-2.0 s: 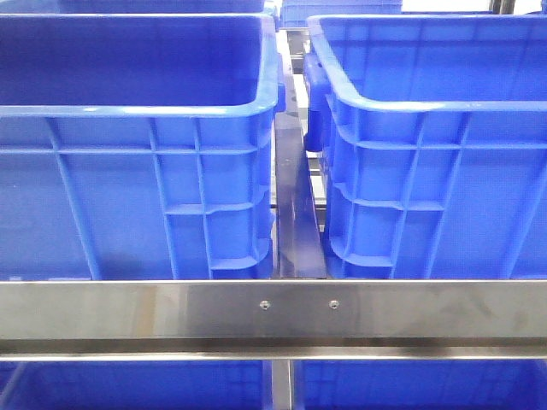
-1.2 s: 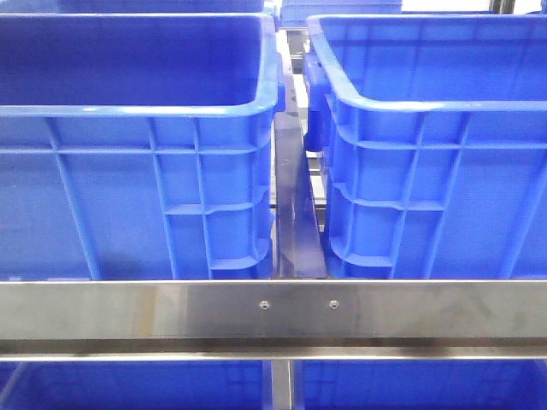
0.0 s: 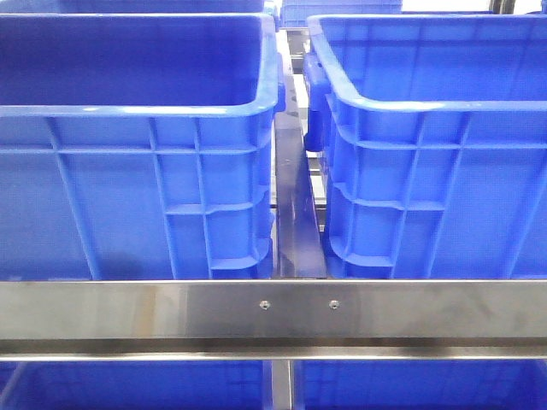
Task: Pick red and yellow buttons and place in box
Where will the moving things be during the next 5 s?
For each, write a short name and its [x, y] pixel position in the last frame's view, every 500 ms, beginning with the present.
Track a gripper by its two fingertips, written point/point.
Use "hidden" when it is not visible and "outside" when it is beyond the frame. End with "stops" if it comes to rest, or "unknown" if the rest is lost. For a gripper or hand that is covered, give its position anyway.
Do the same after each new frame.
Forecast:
left gripper: outside outside outside [76, 100]/[148, 99] [73, 167]/[144, 164] [107, 186]/[135, 183] [107, 122]/[136, 117] [108, 43]/[137, 34] outside outside outside

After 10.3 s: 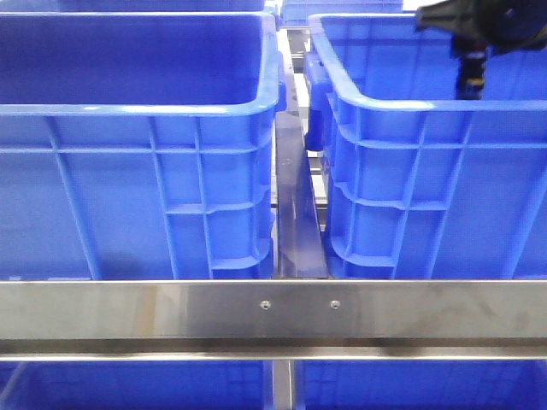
red push button: [470, 75] [448, 97] [454, 110] hidden hidden [446, 116] stops
right gripper: [455, 56]/[485, 56] [432, 79]/[463, 79] [438, 91]/[469, 91] [433, 96]/[465, 96] [425, 98]/[464, 98] [408, 93]/[474, 94] outside outside outside outside outside

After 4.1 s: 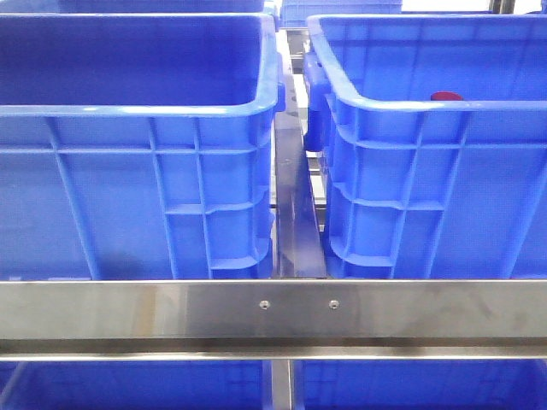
left gripper: outside outside outside outside outside [0, 163]/[29, 160] [0, 174]/[26, 172] [0, 175]/[24, 171] [0, 129]/[26, 123] [9, 61]/[39, 51] outside

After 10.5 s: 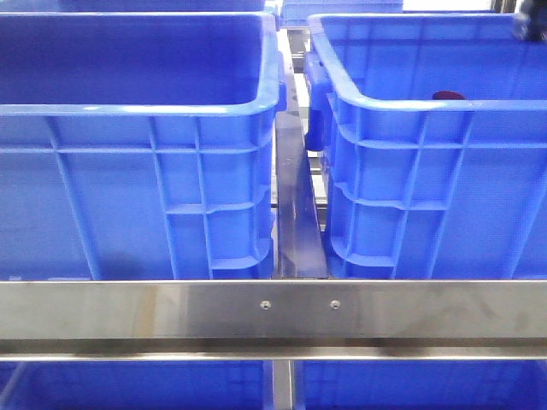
yellow push button: [532, 19] [532, 65] [532, 92] hidden [531, 118] stops
right gripper: outside outside [515, 87]/[544, 89] [505, 104]/[545, 105] [508, 75]/[545, 77] outside outside outside outside outside outside

